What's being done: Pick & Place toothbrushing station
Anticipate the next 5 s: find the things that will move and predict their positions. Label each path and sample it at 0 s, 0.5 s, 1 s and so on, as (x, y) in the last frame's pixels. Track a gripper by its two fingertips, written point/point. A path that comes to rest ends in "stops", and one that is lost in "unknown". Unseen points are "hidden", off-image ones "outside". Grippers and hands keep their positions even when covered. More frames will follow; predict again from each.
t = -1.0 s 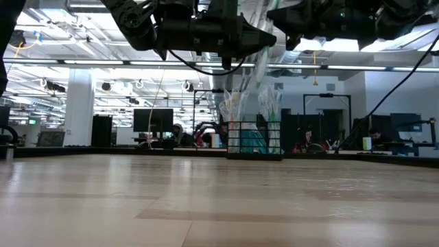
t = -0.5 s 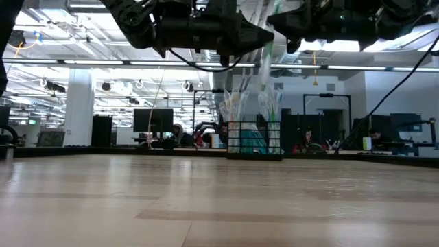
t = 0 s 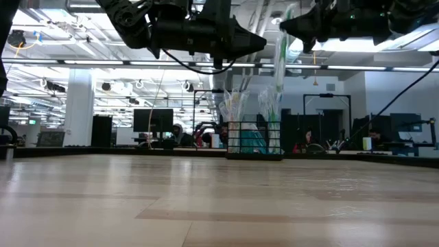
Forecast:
green toothbrush in clear wrapper: (282, 49) (285, 66) (288, 82) (284, 90) (279, 94) (277, 103) (276, 113) (276, 120) stops
robot's right gripper: (279, 26)/(279, 27) (286, 53)/(286, 53) (287, 68)/(287, 68) (284, 71)/(284, 71) (278, 77)/(278, 77) (275, 89)/(276, 89) (272, 100)/(272, 100) (272, 103)/(272, 103) (272, 103)/(272, 104) (271, 102)/(272, 103) (271, 99)/(273, 102)

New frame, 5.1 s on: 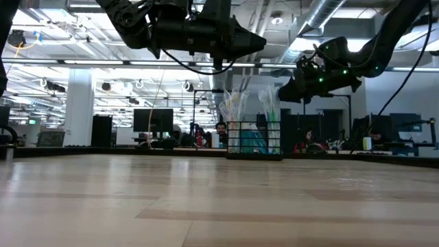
robot's left gripper: (264, 45)/(266, 42) (264, 45)/(266, 42) (233, 26)/(234, 22) (186, 13)/(185, 8) (153, 10)/(151, 5) (127, 19)/(124, 14) (130, 35)/(127, 31) stops
robot's right gripper: (271, 96)/(273, 99) (278, 76)/(281, 80) (295, 67)/(293, 74) (315, 30)/(308, 38) (315, 13)/(310, 20) outside/(319, 2) (326, 4)/(320, 9) (335, 23)/(331, 29) (337, 29)/(332, 34) (337, 18)/(332, 24) (336, 21)/(332, 26)

